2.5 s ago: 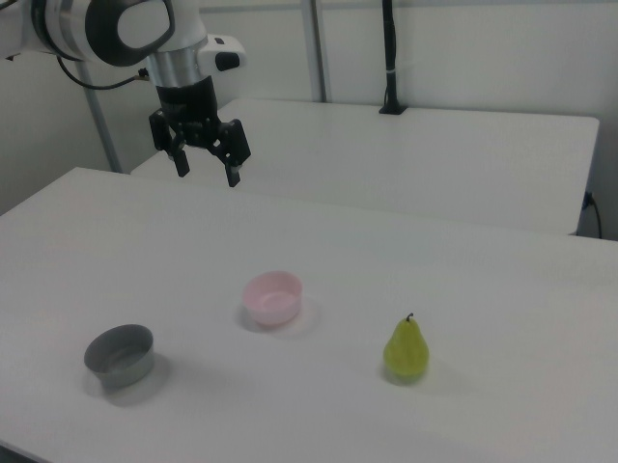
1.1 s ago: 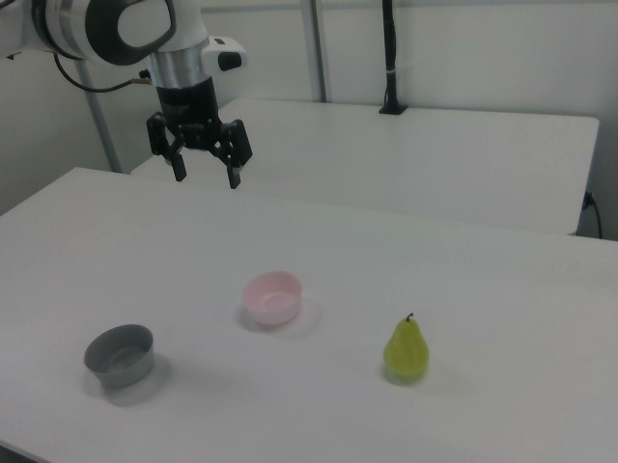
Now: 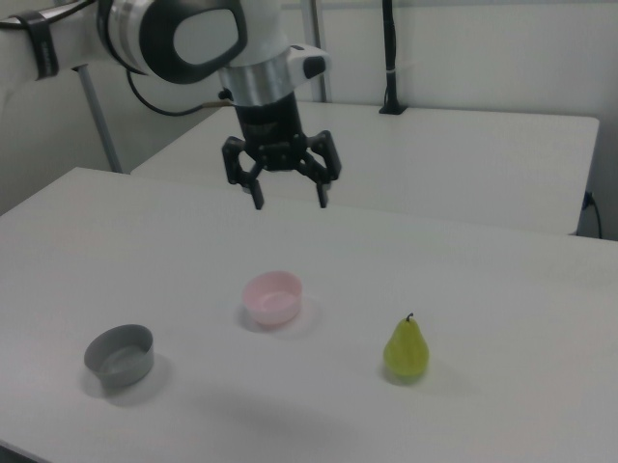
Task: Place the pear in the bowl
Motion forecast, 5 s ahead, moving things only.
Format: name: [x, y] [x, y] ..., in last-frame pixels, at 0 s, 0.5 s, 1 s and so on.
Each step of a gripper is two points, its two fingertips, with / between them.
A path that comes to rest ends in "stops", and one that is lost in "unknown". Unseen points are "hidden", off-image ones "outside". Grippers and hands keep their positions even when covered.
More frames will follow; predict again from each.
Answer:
green pear: [407, 351] [407, 351] [407, 351] [406, 351] [406, 351] [406, 350] [392, 333] [369, 302] [315, 254] [278, 223] [272, 222]
gripper: [322, 205]/[263, 207] [389, 226]/[331, 234] [415, 277]/[359, 281] [420, 319]/[366, 313] [426, 337]/[374, 330] [425, 346]/[387, 342] [421, 345]/[390, 342] [391, 307]/[359, 303] [337, 254]/[304, 249] [277, 208]/[244, 205] [254, 195]/[221, 192]

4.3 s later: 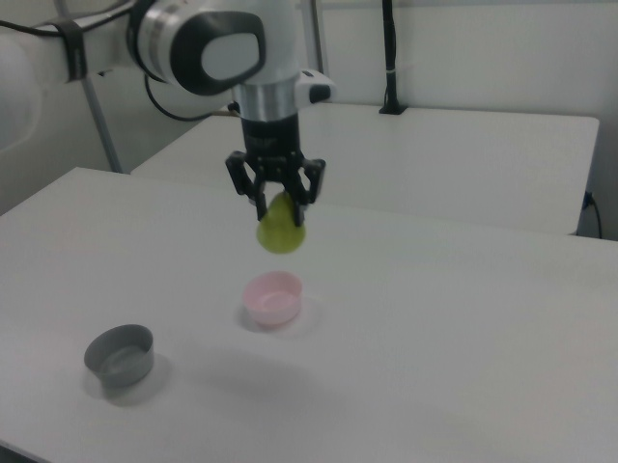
green pear: [281, 224] [275, 223] [268, 222] [262, 222] [265, 246] [269, 271] [272, 286] stops
gripper: [302, 226]/[270, 222] [255, 199]/[222, 196] [263, 188]/[231, 186] [278, 220]/[248, 218] [284, 252]/[256, 250] [285, 273]/[259, 272] [284, 286]/[258, 285] [284, 290]/[257, 289] [292, 275]/[250, 273] [279, 235]/[233, 231] [255, 200]/[207, 190]

